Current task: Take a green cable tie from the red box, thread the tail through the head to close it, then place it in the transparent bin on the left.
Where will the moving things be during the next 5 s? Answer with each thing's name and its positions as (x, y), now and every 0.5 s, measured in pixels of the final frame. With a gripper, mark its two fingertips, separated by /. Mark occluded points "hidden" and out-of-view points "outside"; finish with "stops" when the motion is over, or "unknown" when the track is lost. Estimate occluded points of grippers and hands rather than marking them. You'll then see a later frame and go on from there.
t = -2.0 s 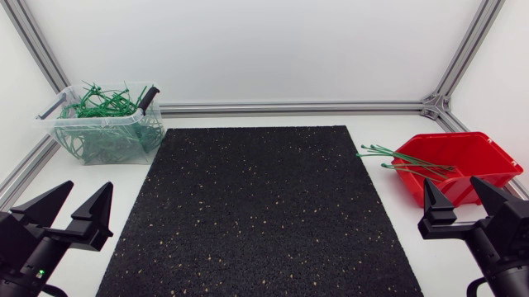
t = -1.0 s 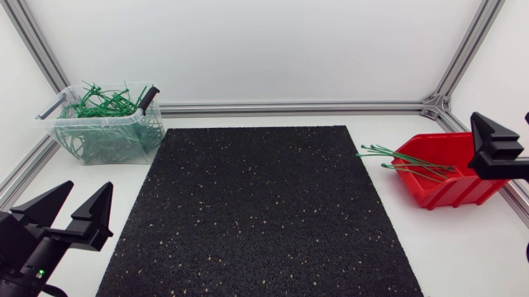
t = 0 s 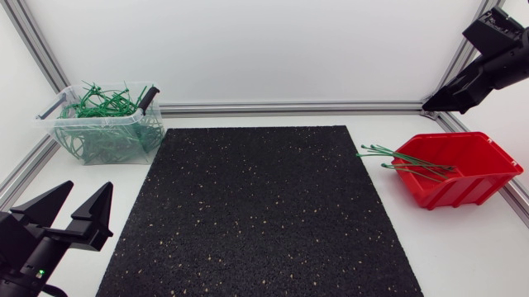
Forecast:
green cable tie: (411, 159) (411, 159) (411, 159) (411, 160) (413, 161) (422, 156) (432, 125) (389, 167) (335, 203) (298, 216) (272, 216)
robot's left gripper: (75, 183)/(116, 184) (74, 183)/(116, 184) (75, 183)/(117, 184) (75, 183)/(117, 184) (76, 183)/(118, 185) (77, 183)/(119, 185) (79, 183)/(120, 185) (85, 182)/(126, 187) (103, 186)/(140, 193) (150, 174)/(173, 185) (223, 186)/(238, 206)
robot's right gripper: (420, 110)/(444, 90) (408, 155)/(416, 132) (396, 174)/(397, 158) (392, 174)/(393, 165) (395, 166)/(395, 164) (403, 147)/(403, 147) (416, 96)/(416, 96) (372, 110)/(372, 110) (317, 134)/(317, 134) (277, 155)/(277, 155) (254, 161)/(254, 161)

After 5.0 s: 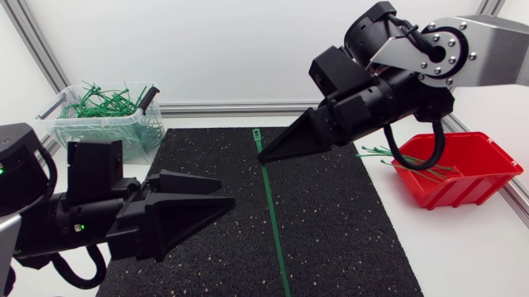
green cable tie: (272, 216) (264, 214) (270, 211) (272, 213) (272, 211) (271, 207) (269, 204) (273, 206) (274, 207) (275, 210) (274, 212)
robot's left gripper: (223, 186)/(238, 206) (266, 175)/(284, 187) (272, 177)/(282, 183) (273, 174)/(276, 176) (274, 174)/(274, 174) (267, 157)/(267, 157) (268, 157)/(268, 157) (272, 162)/(273, 162) (270, 161)/(276, 161) (264, 135)/(274, 133) (267, 138)/(274, 137)
robot's right gripper: (254, 161)/(254, 161) (249, 154)/(249, 154) (256, 148)/(256, 148) (259, 154)/(259, 154) (261, 155)/(261, 155) (270, 181)/(272, 176) (264, 190)/(265, 183) (262, 183)/(263, 180) (264, 181)/(264, 181) (265, 187)/(265, 187) (265, 188)/(265, 188)

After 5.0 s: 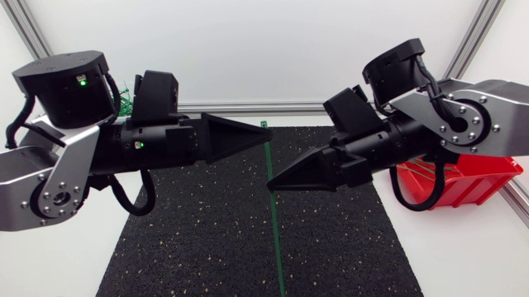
green cable tie: (274, 212) (275, 210) (275, 210) (276, 210) (278, 210) (274, 210) (264, 210) (243, 206) (228, 198) stops
robot's left gripper: (267, 138)/(274, 137) (270, 140)/(273, 140) (274, 139)/(276, 139) (274, 139)/(276, 139) (274, 139)/(277, 139) (276, 140)/(276, 140) (261, 138)/(261, 138) (239, 128)/(239, 128) (231, 126)/(231, 126) (226, 124)/(226, 124) (227, 127)/(227, 127)
robot's right gripper: (265, 188)/(265, 188) (266, 184)/(266, 184) (266, 184)/(266, 184) (267, 183)/(267, 183) (268, 183)/(268, 183) (268, 183)/(268, 183) (272, 190)/(277, 182) (290, 216)/(306, 188) (294, 186)/(299, 141) (284, 172)/(280, 131) (279, 169)/(271, 129)

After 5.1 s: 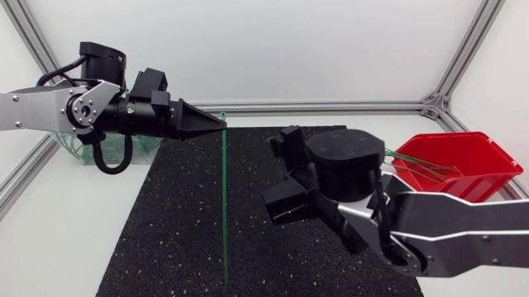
green cable tie: (225, 200) (228, 208) (230, 209) (231, 205) (230, 203) (230, 204) (230, 204) (231, 205) (232, 205) (234, 199) (236, 191)
robot's left gripper: (227, 128)/(227, 128) (234, 136)/(234, 136) (236, 141)/(236, 141) (238, 137)/(238, 137) (236, 135)/(236, 135) (236, 135)/(236, 135) (237, 136)/(237, 136) (236, 137)/(237, 136) (236, 137)/(236, 137) (236, 137)/(236, 137) (233, 142)/(233, 142)
robot's right gripper: (278, 173)/(268, 137) (253, 180)/(232, 157) (234, 199)/(210, 185) (239, 228)/(214, 220) (238, 258)/(213, 256) (231, 255)/(219, 254) (227, 253)/(221, 253) (226, 253)/(223, 252) (229, 261)/(227, 261) (224, 239)/(224, 239) (223, 220)/(223, 220)

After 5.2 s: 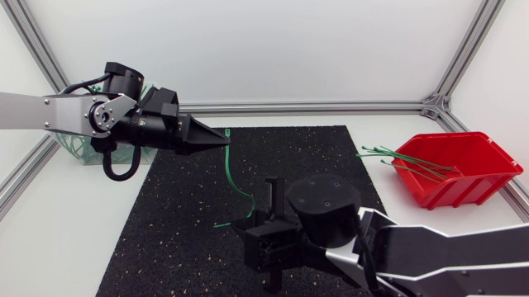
green cable tie: (236, 188) (236, 194) (230, 202) (230, 192) (230, 183) (235, 181) (240, 180) (246, 188) (250, 195) (248, 198) (248, 200)
robot's left gripper: (230, 144)/(231, 144) (229, 150)/(229, 150) (230, 160)/(230, 160) (232, 163)/(232, 163) (238, 168)/(238, 168) (240, 163)/(240, 163) (241, 149)/(241, 149) (244, 143)/(244, 143) (246, 157)/(246, 157) (245, 159)/(245, 159) (247, 168)/(247, 169)
robot's right gripper: (229, 223)/(229, 223) (228, 230)/(228, 230) (220, 217)/(220, 217) (215, 188)/(215, 188) (204, 148)/(204, 148) (208, 142)/(208, 142) (210, 145)/(210, 145) (212, 184)/(212, 184) (229, 174)/(229, 174) (226, 179)/(226, 179) (226, 172)/(226, 172)

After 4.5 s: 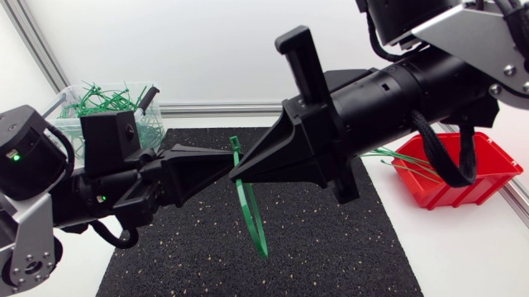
robot's left gripper: (245, 159)/(245, 159) (247, 168)/(247, 169) (246, 167)/(246, 167) (247, 167)/(247, 167) (246, 159)/(246, 159) (249, 161)/(249, 161) (249, 171)/(249, 171) (249, 172)/(249, 172) (249, 165)/(249, 165) stops
robot's right gripper: (226, 179)/(226, 179) (226, 172)/(226, 172) (226, 172)/(226, 172) (227, 171)/(227, 171) (228, 174)/(228, 174) (229, 172)/(229, 172) (227, 168)/(227, 168) (227, 168)/(227, 168) (229, 176)/(229, 176) stops

